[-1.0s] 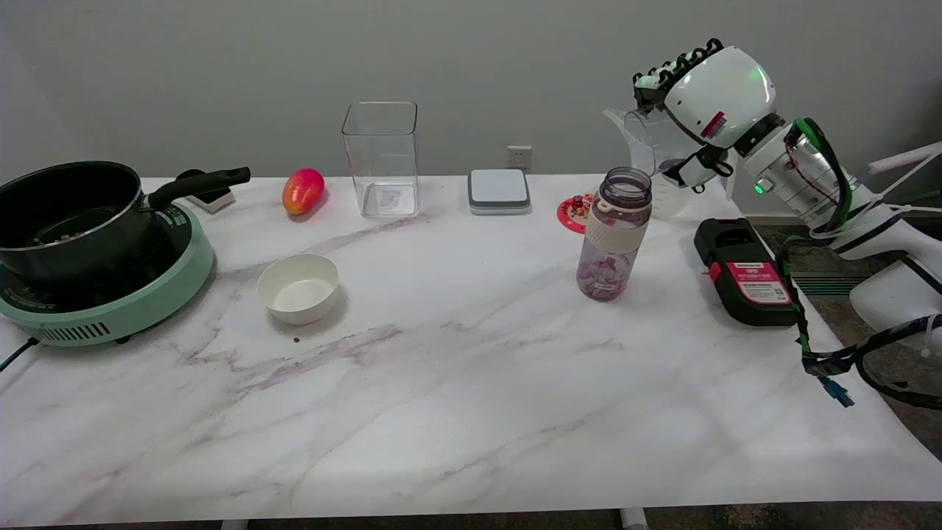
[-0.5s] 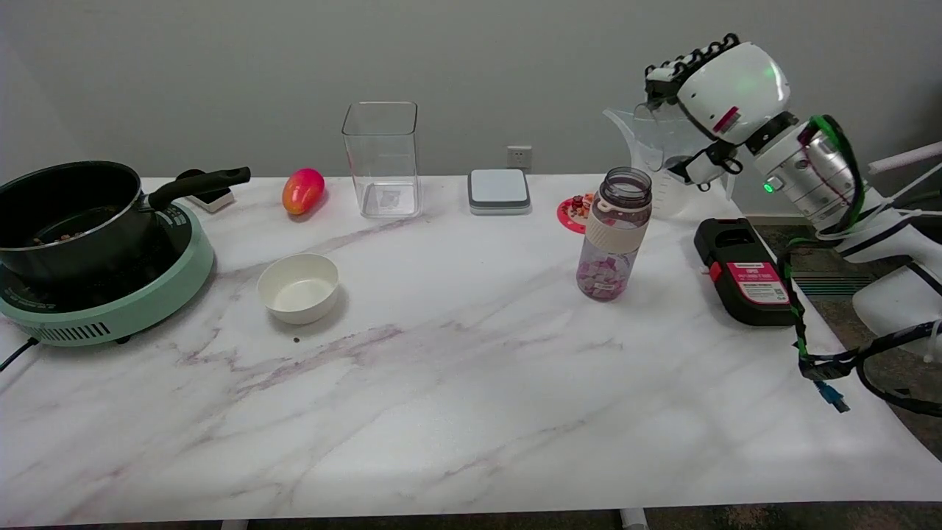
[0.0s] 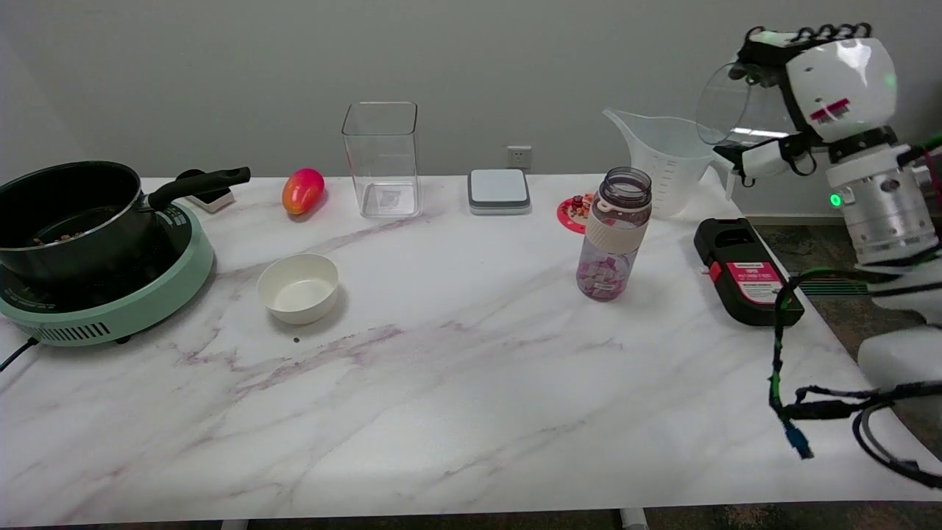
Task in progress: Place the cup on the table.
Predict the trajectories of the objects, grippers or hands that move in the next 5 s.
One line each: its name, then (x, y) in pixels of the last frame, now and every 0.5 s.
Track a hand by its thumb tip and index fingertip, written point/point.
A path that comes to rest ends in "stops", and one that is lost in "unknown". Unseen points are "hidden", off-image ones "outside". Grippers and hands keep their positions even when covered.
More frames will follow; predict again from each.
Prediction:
clear plastic cup: (757, 113) (722, 171) (687, 228) (623, 283) (556, 304) (514, 297) (498, 280) (500, 280) (503, 281) (506, 284) (510, 296)
five-fingered robot hand: (715, 149)/(733, 74) (667, 196)/(706, 124) (619, 242)/(678, 175) (555, 293)/(612, 228) (497, 319)/(537, 258) (470, 305)/(490, 254) (457, 286)/(473, 237) (456, 295)/(477, 239) (455, 305)/(480, 241) (455, 314)/(483, 245) (462, 323)/(486, 255)

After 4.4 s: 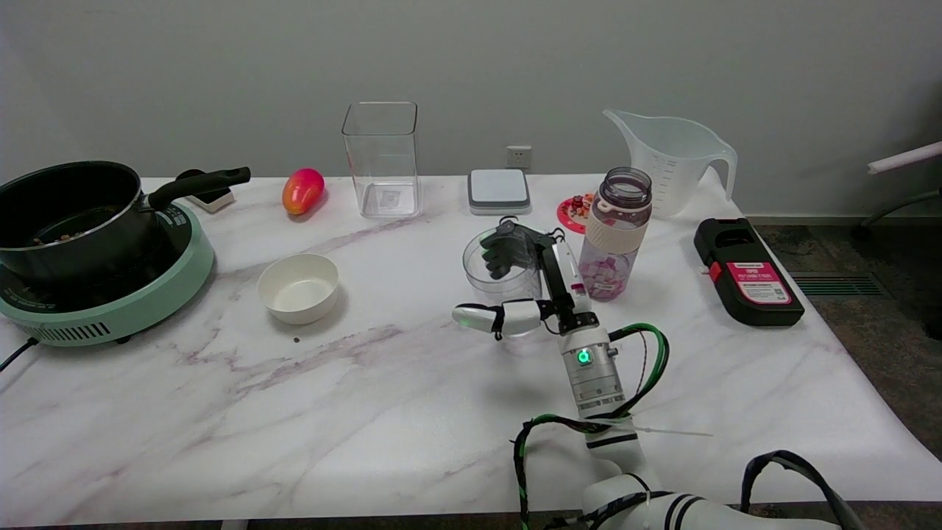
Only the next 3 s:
clear plastic cup: (505, 281) (509, 293) (513, 305) (517, 315) (521, 315) stops
five-fingered robot hand: (453, 312)/(483, 243) (461, 322)/(485, 253) (468, 331)/(488, 263) (476, 342)/(492, 268) (489, 363)/(502, 255) (510, 389)/(521, 246) (525, 390)/(533, 246)

